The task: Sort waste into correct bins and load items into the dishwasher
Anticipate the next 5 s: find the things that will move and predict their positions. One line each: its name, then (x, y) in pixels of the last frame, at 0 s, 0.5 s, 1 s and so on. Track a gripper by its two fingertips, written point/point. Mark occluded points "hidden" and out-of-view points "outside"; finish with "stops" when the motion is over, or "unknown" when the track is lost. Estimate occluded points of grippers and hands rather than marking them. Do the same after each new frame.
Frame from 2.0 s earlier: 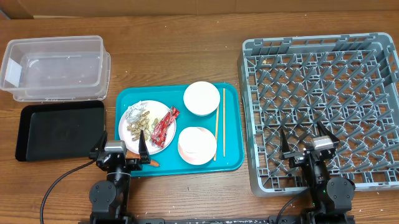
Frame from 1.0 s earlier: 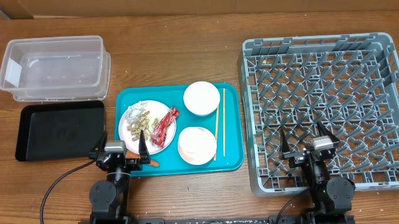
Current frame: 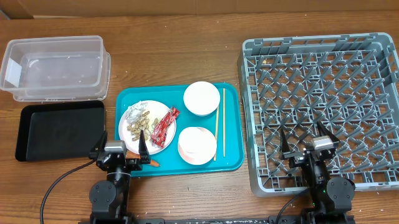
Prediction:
red wrapper: (164, 127) (164, 127) (164, 127) (164, 127) (164, 127) (164, 127) (156, 120) (118, 86) (79, 51) (85, 60) (89, 65)
robot's left gripper: (107, 132)/(141, 131) (104, 131)/(138, 129) (103, 119)/(139, 120) (117, 121)/(151, 122) (127, 112)/(158, 111) (145, 119)/(173, 122) (164, 122)/(164, 122) (150, 86)/(150, 86) (67, 40)/(67, 40) (57, 59)/(81, 49) (105, 75)/(136, 68)
robot's right gripper: (282, 130)/(316, 122) (294, 126)/(329, 126) (304, 116)/(342, 119) (298, 118)/(334, 120) (298, 119)/(334, 121) (298, 119)/(335, 121) (298, 120)/(335, 122) (298, 120)/(335, 122) (298, 122)/(335, 124) (298, 128)/(334, 130) (298, 131)/(334, 133)

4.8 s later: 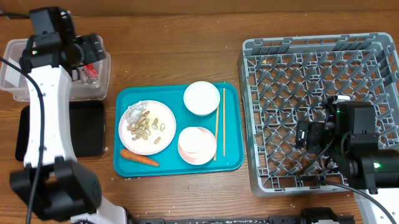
crumpled foil: (135, 112) (135, 112) hidden hidden hidden hidden hidden (66, 78) stops
robot's left gripper: (71, 58)/(99, 48) (122, 105)/(153, 98) (122, 116)/(149, 109) (125, 116)/(143, 111) (129, 121)/(140, 118) (132, 114)/(132, 114) (102, 67)/(102, 67) (45, 61)/(56, 53) (60, 66)/(79, 54) (140, 96)/(164, 94) (168, 130)/(192, 134)

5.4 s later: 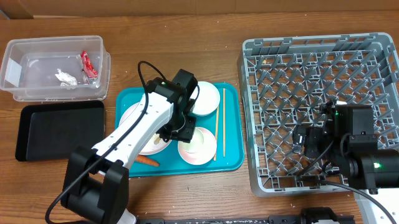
white cup: (193, 140) (193, 140) (194, 140) (195, 136) (200, 113) (222, 85) (242, 101) (242, 102) (272, 105) (350, 114) (366, 136)
robot's left gripper: (174, 139)/(187, 141) (179, 137)/(185, 138) (180, 137)/(184, 137) (181, 141)/(181, 141) (188, 113)/(188, 113) (210, 89)/(210, 89) (230, 100)/(230, 100) (230, 99)/(230, 99) (186, 102)/(205, 101) (129, 84)/(150, 79) (128, 84)/(149, 79)
robot's right gripper: (294, 135)/(329, 138) (294, 135)/(329, 139) (294, 135)/(329, 139) (294, 135)/(329, 138) (305, 128)/(341, 136) (255, 104)/(274, 91) (252, 115)/(251, 96) (252, 113)/(251, 99) (257, 101)/(268, 97) (354, 113)/(372, 127) (383, 138)/(398, 156)

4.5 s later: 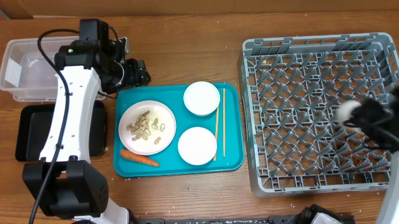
white cup: (350, 114) (366, 136) (379, 147) (381, 143) (372, 147) (372, 147) (372, 147) (372, 147) (372, 147) (372, 147) hidden
pink bowl: (197, 146) (197, 146) (197, 146) (197, 146) (197, 146) (197, 146) (197, 146) (197, 146) (198, 146) (198, 146) (235, 109)
robot's left gripper: (129, 84)/(150, 79) (128, 84)/(149, 79) (128, 83)/(149, 78) (128, 83)/(149, 78) (128, 84)/(149, 78) (127, 84)/(150, 78) (121, 102)/(150, 92) (89, 126)/(122, 110) (79, 128)/(113, 109) (79, 125)/(112, 106) (75, 119)/(109, 100)
robot's right gripper: (354, 113)/(372, 127) (383, 138)/(398, 156) (392, 130)/outside (391, 131)/outside (390, 133)/outside (374, 121)/(392, 141) (290, 75)/(311, 76) (218, 111)/(236, 104) (213, 134)/(228, 128) (216, 140)/(216, 140) (213, 115)/(213, 115)

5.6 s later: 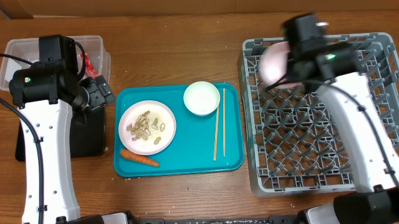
pink bowl: (280, 65) hidden hidden (375, 78) (362, 77) (352, 77) stops
white bowl: (201, 98) (201, 98) (201, 98) (201, 98) (201, 98) (201, 98) (201, 98) (199, 99) (212, 68) hidden hidden
robot's right gripper: (312, 68)/(313, 68) outside outside (353, 90)/(364, 90) (304, 67)/(335, 71) (212, 71)/(236, 68) (206, 95)/(223, 93) (216, 101)/(218, 101) (222, 90)/(222, 90) (329, 46)/(329, 46) (365, 77)/(365, 77)

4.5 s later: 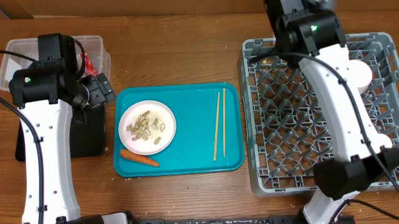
robot's left gripper: (73, 112)/(107, 95) (73, 113)/(107, 96) (73, 113)/(107, 96) (73, 114)/(107, 97) (73, 114)/(107, 97) (74, 113)/(108, 96) (103, 108)/(138, 96) (123, 117)/(158, 107) (88, 123)/(120, 103) (76, 113)/(107, 92) (77, 110)/(108, 90)
robot's right gripper: (329, 46)/(329, 46) (365, 77)/(365, 77) (350, 90)/(350, 90) (317, 99)/(322, 100) (302, 104)/(316, 108) (282, 85)/(316, 96) (266, 93)/(298, 99) (247, 103)/(277, 105) (208, 123)/(229, 120) (206, 135)/(220, 134) (210, 137)/(222, 138)

